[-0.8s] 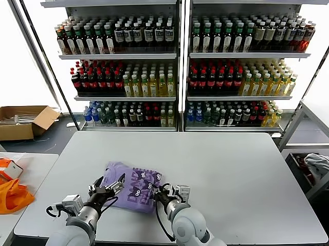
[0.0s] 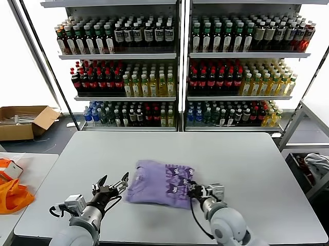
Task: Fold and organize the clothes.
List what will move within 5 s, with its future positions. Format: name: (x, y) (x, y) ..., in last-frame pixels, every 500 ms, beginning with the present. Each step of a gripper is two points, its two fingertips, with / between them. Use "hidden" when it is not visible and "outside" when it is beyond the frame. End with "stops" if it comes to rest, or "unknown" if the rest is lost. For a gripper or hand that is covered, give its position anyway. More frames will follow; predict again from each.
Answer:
folded purple printed T-shirt: (161, 184) (179, 179) stops
robot's left gripper: (106, 176)/(126, 173) (109, 178)/(129, 174) (111, 180)/(131, 176) (113, 182)/(133, 178) (111, 183)/(130, 180) (108, 185)/(128, 181) (109, 187)/(129, 183) (109, 186)/(130, 182) (100, 174)/(122, 172) (100, 170)/(123, 170) (99, 171)/(122, 171)
robot's right gripper: (188, 181)/(187, 182) (215, 169)/(209, 171) (206, 175)/(188, 180) (208, 183)/(188, 186) (206, 177)/(186, 179) (192, 163)/(173, 166) (186, 164)/(168, 167) (187, 160)/(169, 163) (211, 153)/(191, 156) (231, 161)/(209, 163) (238, 165)/(215, 166)

